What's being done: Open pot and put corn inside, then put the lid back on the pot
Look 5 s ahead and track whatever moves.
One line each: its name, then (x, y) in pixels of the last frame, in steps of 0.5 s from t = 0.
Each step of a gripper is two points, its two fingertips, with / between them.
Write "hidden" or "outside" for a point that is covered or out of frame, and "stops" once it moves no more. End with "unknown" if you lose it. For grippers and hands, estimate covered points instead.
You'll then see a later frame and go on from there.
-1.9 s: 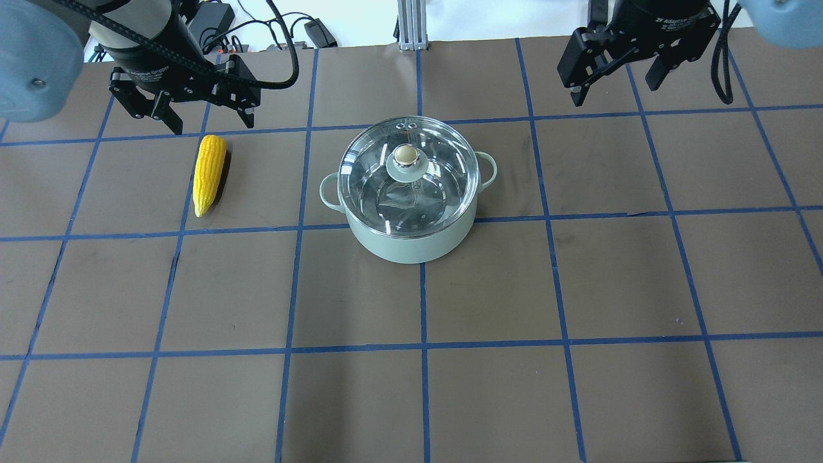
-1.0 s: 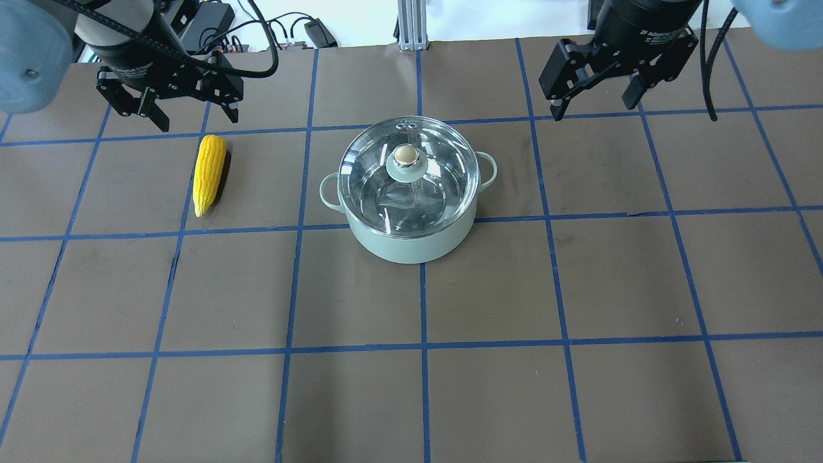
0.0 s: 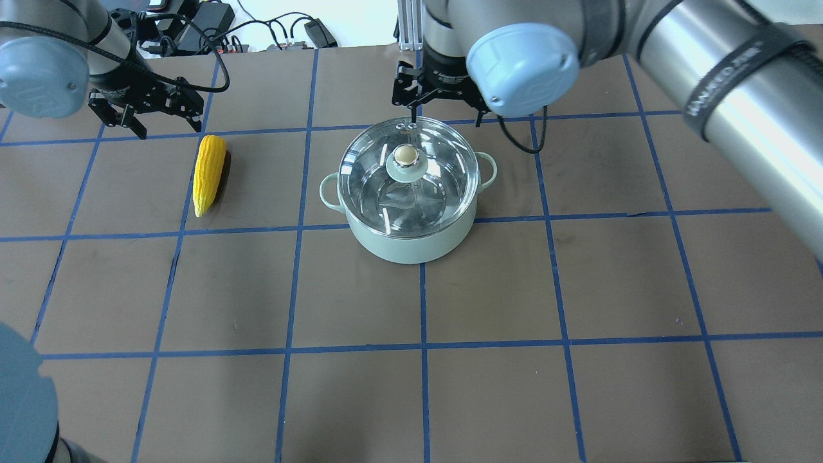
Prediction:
yellow corn cob: (208, 175) (207, 175) (206, 176) (203, 174) (195, 169) (186, 163) (192, 161) (200, 159) (206, 158) (207, 158) (231, 152)
glass pot lid with knob: (408, 176) (408, 176) (408, 176) (408, 176) (408, 176) (408, 175) (408, 174) (409, 174) (409, 172) (412, 166) (467, 149)
robot's left gripper: (156, 143)/(203, 136) (183, 161)/(224, 155) (197, 168)/(227, 164) (199, 167)/(219, 164) (182, 152)/(203, 150) (184, 148)/(200, 145) (191, 147)/(208, 145) (203, 144)/(220, 142) (205, 144)/(222, 142) stops
robot's right gripper: (390, 125)/(445, 134) (373, 141)/(425, 152) (377, 147)/(429, 156) (377, 151)/(428, 160) (379, 159)/(428, 166) (386, 160)/(420, 165) (384, 156)/(418, 161) (380, 155)/(421, 161) (386, 157)/(417, 161) (387, 156)/(415, 159) (419, 130)/(449, 130)

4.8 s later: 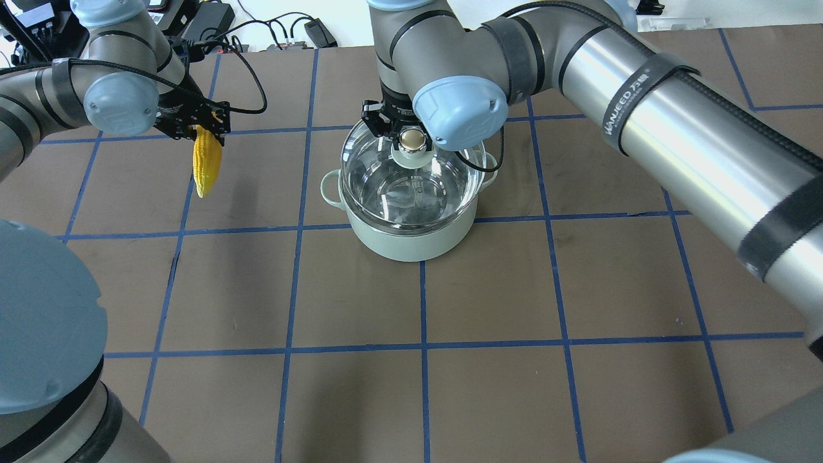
yellow corn cob: (207, 158) (255, 146) (308, 140) (373, 153) (395, 168) (406, 186) stops
glass pot lid with knob: (413, 163) (521, 134) (627, 111) (708, 108) (714, 113) (714, 114) (712, 115) (711, 116) (686, 117) (629, 118) (560, 124)
robot's left gripper: (206, 145)/(222, 142) (227, 132)/(245, 129) (299, 115)/(318, 111) (365, 132)/(384, 127) (389, 154)/(407, 149) (397, 172)/(414, 167) (395, 171)/(417, 165) (373, 167)/(422, 155) (349, 146)/(401, 137) (257, 122)/(313, 117) (198, 108)/(262, 107)
robot's right gripper: (390, 147)/(419, 149) (471, 114)/(503, 113) (592, 95)/(626, 90) (682, 95)/(716, 89) (686, 101)/(719, 95) (685, 101)/(719, 95) (684, 102)/(718, 96) (683, 103)/(717, 97) (676, 102)/(710, 97) (614, 100)/(650, 97) (508, 105)/(542, 105)

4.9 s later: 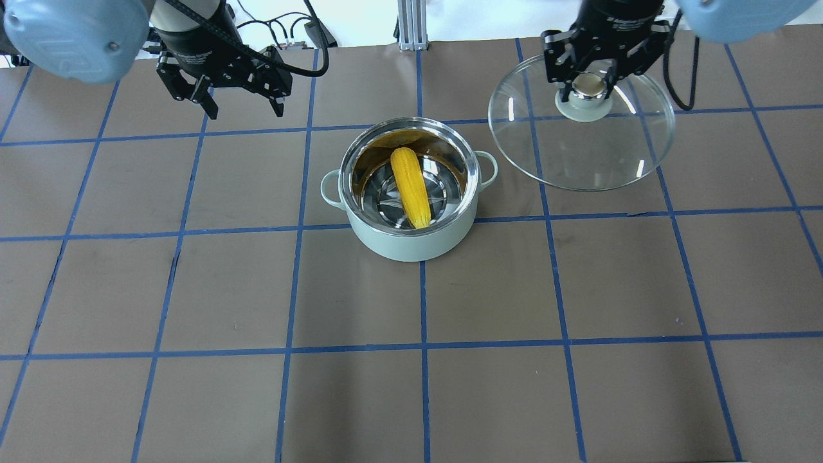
glass pot lid with knob: (581, 120) (500, 137) (418, 155) (405, 162) (406, 167) (407, 171) stops
robot's left gripper: (208, 112)/(270, 110) (182, 105)/(248, 105) (187, 104)/(253, 103) (187, 104)/(253, 103) (201, 105)/(265, 102) stops
robot's right gripper: (540, 103)/(575, 102) (428, 117)/(459, 119) (386, 132)/(416, 136) (381, 141)/(410, 145) (382, 145)/(411, 148) (385, 151)/(413, 155) (385, 155)/(413, 158) (386, 155)/(414, 158) (386, 159)/(414, 161) (385, 157)/(413, 160) (380, 141)/(423, 145)

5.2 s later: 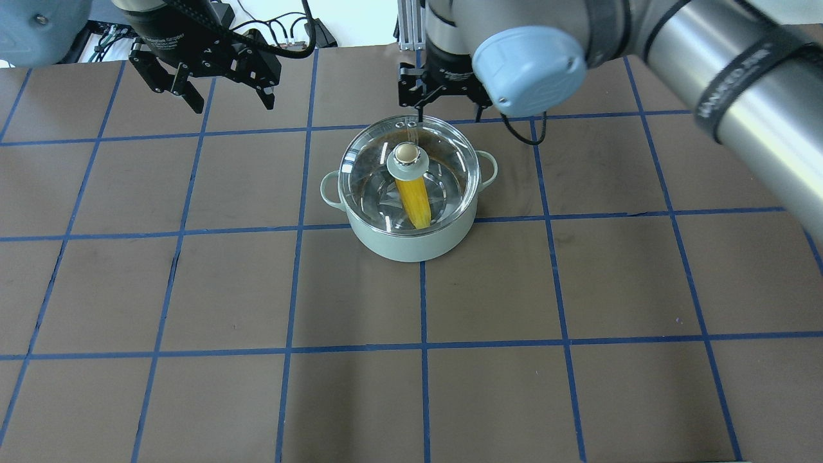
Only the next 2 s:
robot's right gripper: (403, 122)/(451, 125) (535, 107)/(597, 102) (576, 115)/(647, 110) (573, 111)/(644, 106) (572, 111)/(643, 105)

